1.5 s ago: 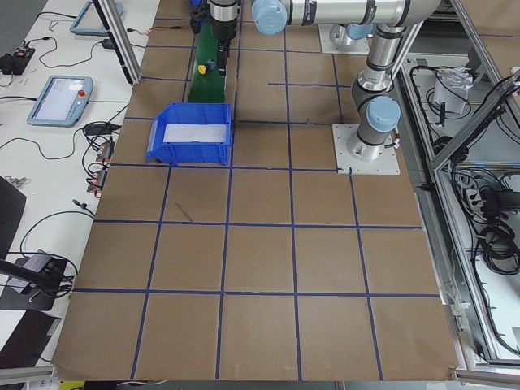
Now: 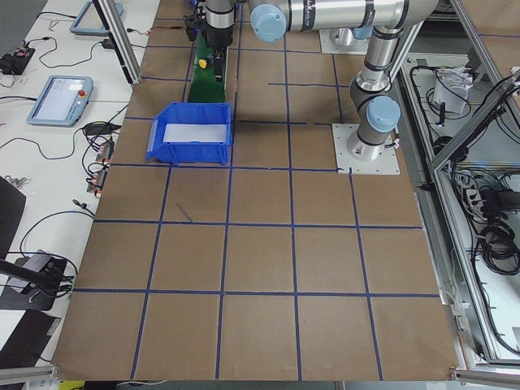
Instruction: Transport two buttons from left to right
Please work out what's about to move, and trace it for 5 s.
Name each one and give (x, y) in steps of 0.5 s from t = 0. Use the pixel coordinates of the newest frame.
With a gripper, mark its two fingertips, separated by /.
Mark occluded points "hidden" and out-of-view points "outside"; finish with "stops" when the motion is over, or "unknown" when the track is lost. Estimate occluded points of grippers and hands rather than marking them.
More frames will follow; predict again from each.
robot's left gripper: (219, 82)/(222, 64) (218, 88)/(221, 70) (217, 91)/(220, 73) (217, 90)/(220, 73) (217, 91)/(220, 73) (218, 92)/(220, 75) (216, 92)/(219, 74) (214, 98)/(217, 81) (214, 98)/(217, 81) (214, 94)/(218, 78) (215, 87)/(220, 72)
robot's right gripper: (217, 58)/(210, 48) (217, 61)/(210, 52) (216, 59)/(211, 53) (212, 48)/(209, 44) (209, 17)/(207, 14) outside outside outside outside outside outside

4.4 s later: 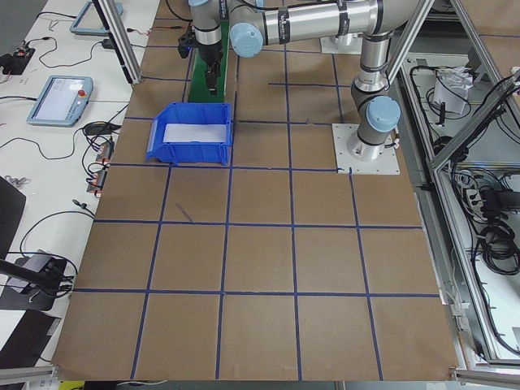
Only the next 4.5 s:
robot's left gripper: (214, 95)/(218, 78) (215, 89)/(220, 73) stops

